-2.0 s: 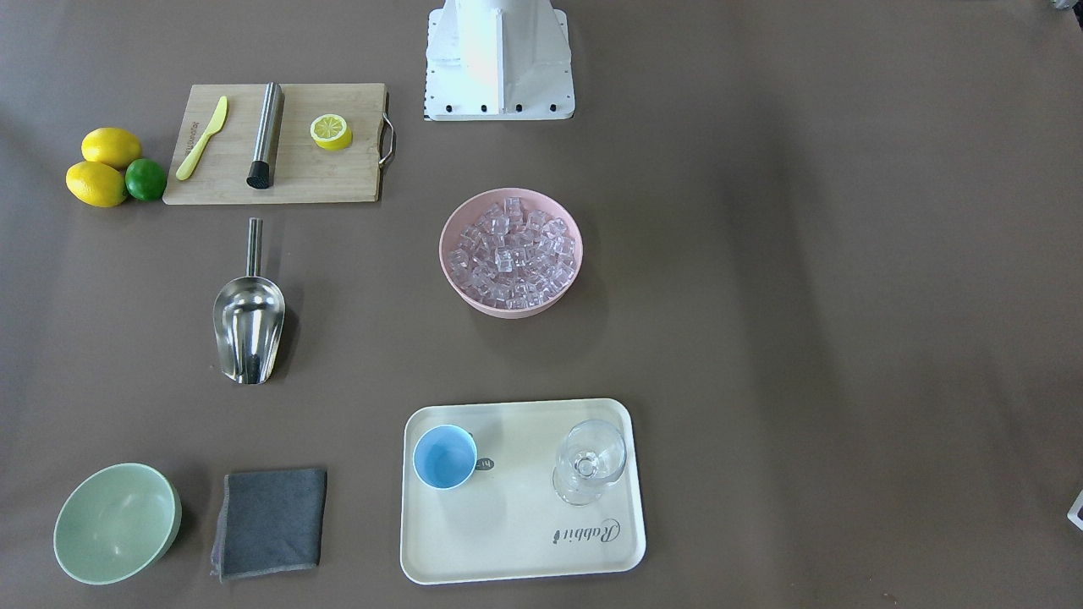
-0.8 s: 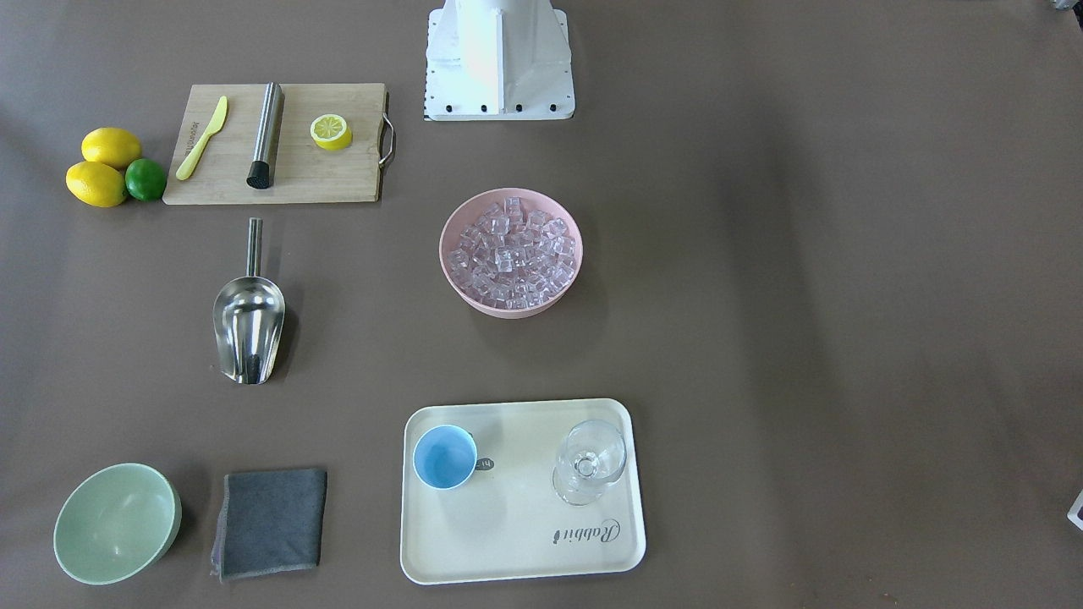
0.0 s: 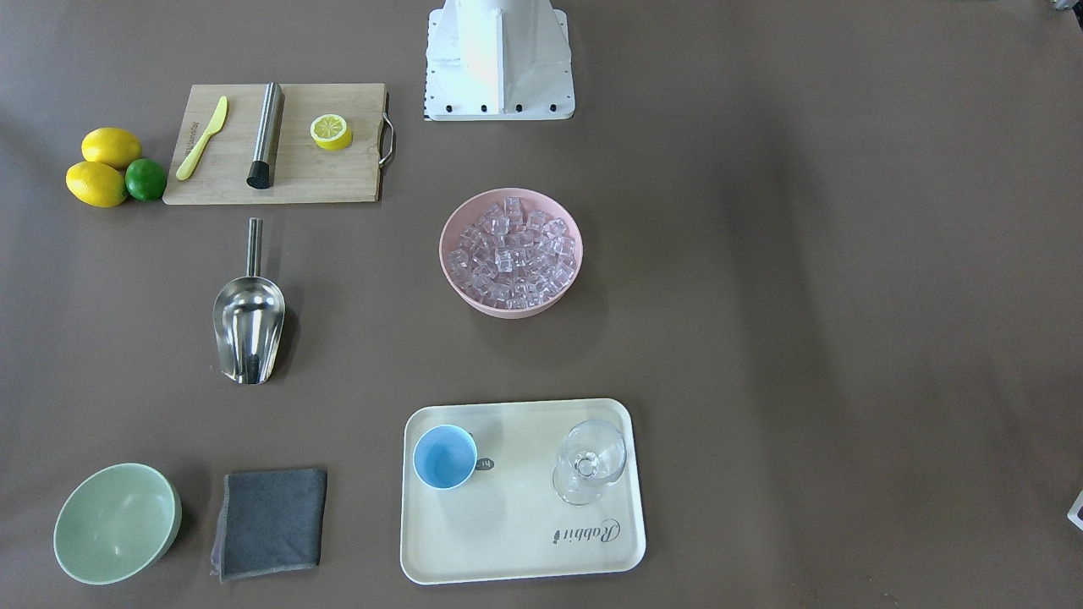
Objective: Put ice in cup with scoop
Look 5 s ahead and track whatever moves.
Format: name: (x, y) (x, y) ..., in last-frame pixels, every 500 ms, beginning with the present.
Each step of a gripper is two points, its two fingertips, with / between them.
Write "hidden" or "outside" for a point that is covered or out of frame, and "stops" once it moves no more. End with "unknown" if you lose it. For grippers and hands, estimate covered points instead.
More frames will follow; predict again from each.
robot's left gripper: outside outside outside outside outside outside/(1066, 230) (1026, 278)/(958, 249) (914, 313)/(859, 269) (799, 319)/(764, 266) (736, 307)/(717, 252) (682, 302)/(670, 250)
robot's right gripper: outside outside outside (85, 250)/(12, 255) (189, 241)/(120, 246) (244, 230)/(179, 231) (277, 230)/(217, 230) (281, 243)/(222, 244) (283, 243)/(226, 243) (282, 246)/(230, 246) (276, 247)/(245, 247)

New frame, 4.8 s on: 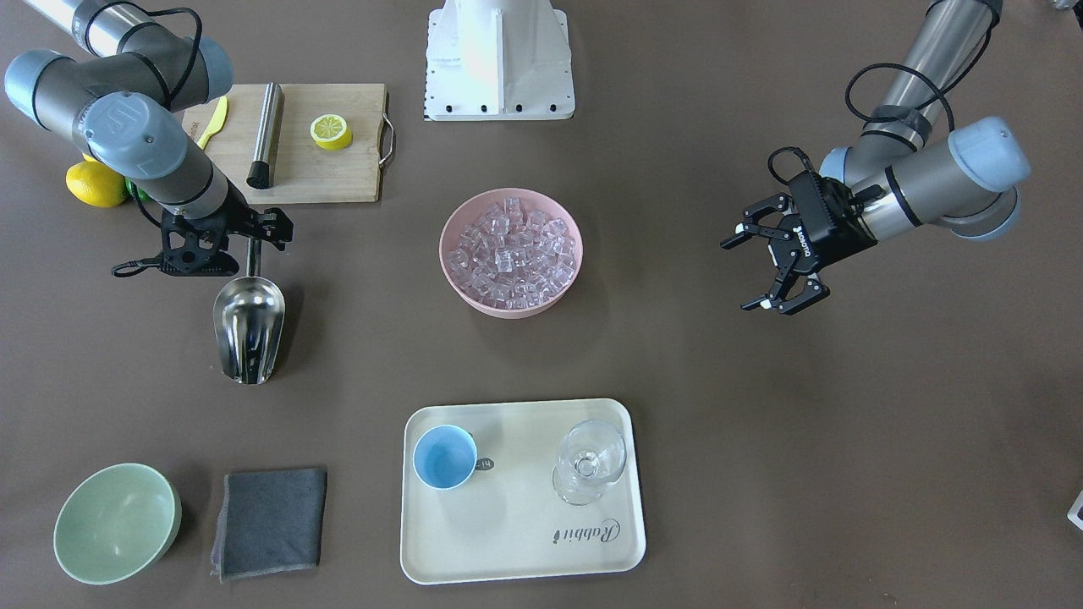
metal scoop: (249, 316) (248, 315) (246, 314) (244, 310) (234, 305) (206, 307) (178, 309) (185, 297) (199, 281) (230, 262) (362, 221)
robot's left gripper: (699, 303)/(687, 250) (659, 298)/(649, 247) (628, 296)/(620, 245) (615, 303)/(607, 253) (610, 308)/(601, 258) (606, 307)/(598, 258) (605, 308)/(597, 259) (593, 308)/(587, 258) (586, 302)/(581, 251) stops
robot's right gripper: (280, 247)/(236, 248) (270, 247)/(255, 247) (269, 243)/(255, 243) (253, 237)/(240, 238) (188, 252)/(172, 256) (101, 272)/(85, 281) (103, 273)/(90, 286) (123, 259)/(110, 272) (128, 217)/(115, 230) (241, 181)/(229, 194) (318, 138)/(307, 150)

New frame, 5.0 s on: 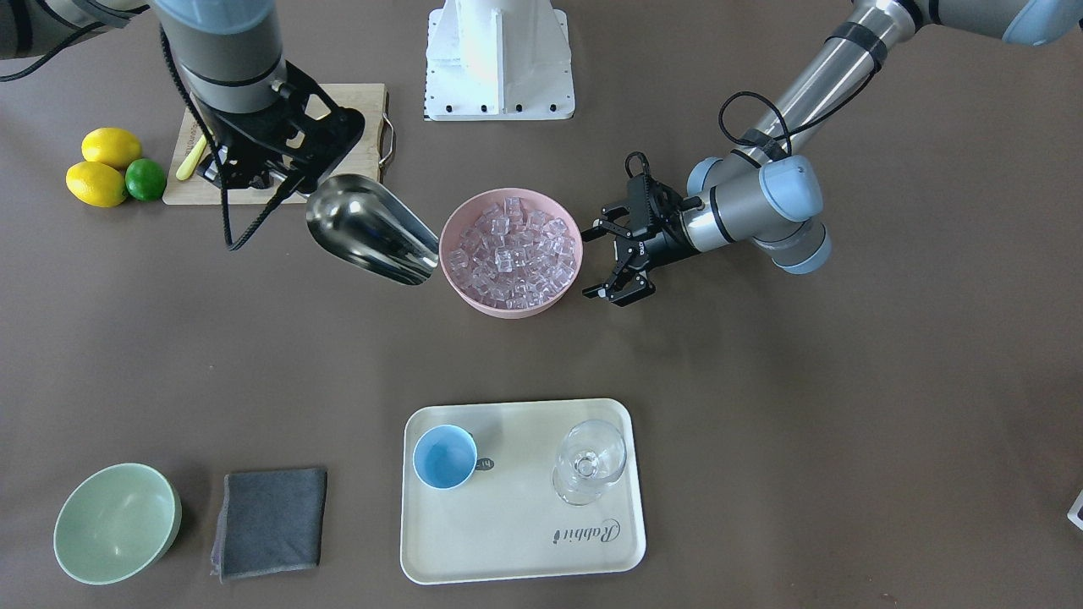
metal scoop: (360, 222) (389, 210) (418, 198) (433, 193) (438, 194) (443, 194) (449, 192) (456, 194) (464, 202) (471, 210) (476, 215)
robot's right gripper: (314, 140)/(303, 152) (335, 106)/(324, 118) (346, 113)/(336, 125) (360, 123)/(350, 134) (371, 123)/(361, 134) (380, 119)/(370, 130) (390, 117)/(381, 128) (392, 120)/(383, 131) (401, 131)/(391, 142) (412, 141)/(403, 151) (416, 152)/(407, 162)

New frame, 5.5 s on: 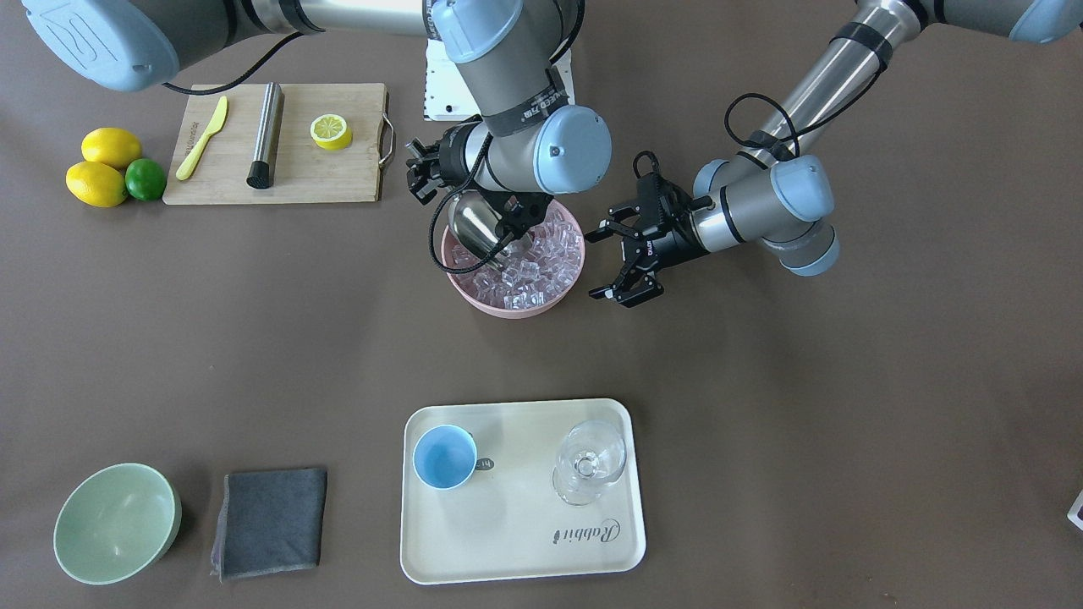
metal scoop: (481, 220) (489, 225) (496, 231) (497, 237) (502, 243) (509, 248) (515, 253) (517, 253) (518, 252) (509, 236) (499, 219)
pink bowl of ice: (514, 254) (521, 257) (526, 261) (528, 262) (532, 265) (537, 269) (542, 273) stops
clear ice cube: (511, 264) (519, 267) (526, 269) (528, 272) (533, 275) (539, 279) (545, 283) (549, 282) (552, 279) (545, 260) (538, 239)
robot's left gripper: (591, 302)/(586, 251) (591, 302)/(586, 251) (592, 302)/(587, 252) (593, 303)/(588, 252) (601, 304)/(596, 253) (608, 306)/(602, 255) stops
robot's right gripper: (426, 158)/(417, 168) (430, 166)/(421, 176) (432, 170)/(423, 181) (433, 180)/(424, 190) (442, 186)/(434, 197) (447, 195)/(439, 205) (447, 205)/(439, 215) (445, 212)/(437, 222) (440, 216)/(433, 227) (440, 215)/(433, 226) (429, 203)/(423, 214)

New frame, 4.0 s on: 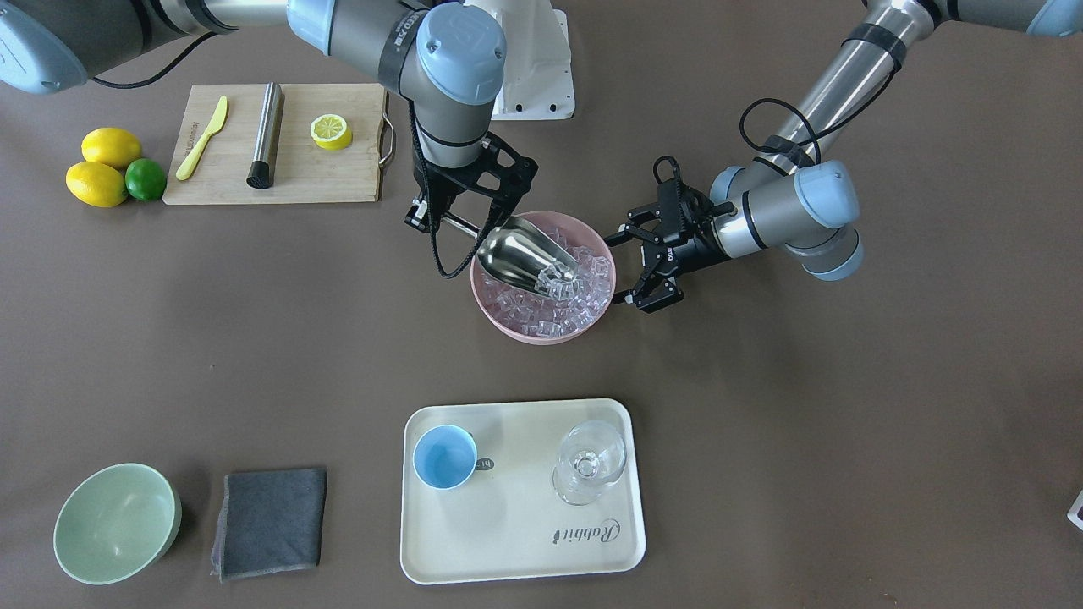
metal scoop: (518, 252) (508, 235) (499, 218) (472, 223) (409, 276) (357, 322) (366, 338) (376, 354) (399, 366) (406, 374) (406, 379)
clear ice cube: (552, 279) (545, 258) (538, 238) (507, 237) (422, 282) (353, 322) (362, 334) (371, 347) (397, 367) (413, 390) (423, 413)
robot's left gripper: (611, 306)/(605, 254) (612, 306)/(606, 255) (615, 307)/(609, 255) (637, 312)/(629, 259) (686, 333)/(671, 278) (757, 360)/(726, 306) (849, 357)/(802, 312) (990, 344)/(928, 314) outside/(1049, 301) outside outside
robot's right gripper: (440, 216)/(433, 227) (440, 215)/(433, 226) (428, 202)/(422, 213) (398, 202)/(391, 214) (340, 230)/(329, 242) (302, 267)/(288, 278) (313, 270)/(298, 280) (325, 270)/(311, 279) (347, 279)/(333, 289) (348, 270)/(334, 280) (342, 277)/(327, 286)

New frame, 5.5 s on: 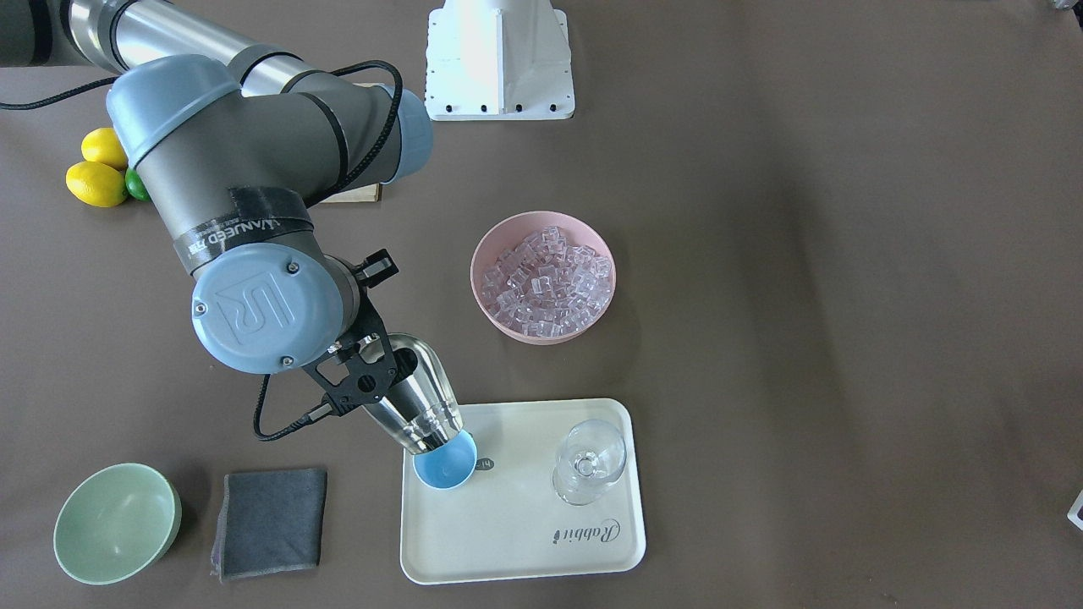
metal scoop: (406, 384) (402, 383) (374, 373) (309, 351) (243, 328) (215, 309) (235, 297) (255, 285) (266, 280) stops
clear ice cube: (433, 436) (438, 452) (442, 462) stops
robot's right gripper: (354, 285)/(339, 294) (355, 288)/(340, 297) (339, 280)/(324, 289) (258, 236)/(243, 246) (207, 221)/(191, 229) (211, 227)/(194, 229) (245, 233)/(230, 232) (282, 214)/(268, 213) (287, 210)/(274, 210) stops

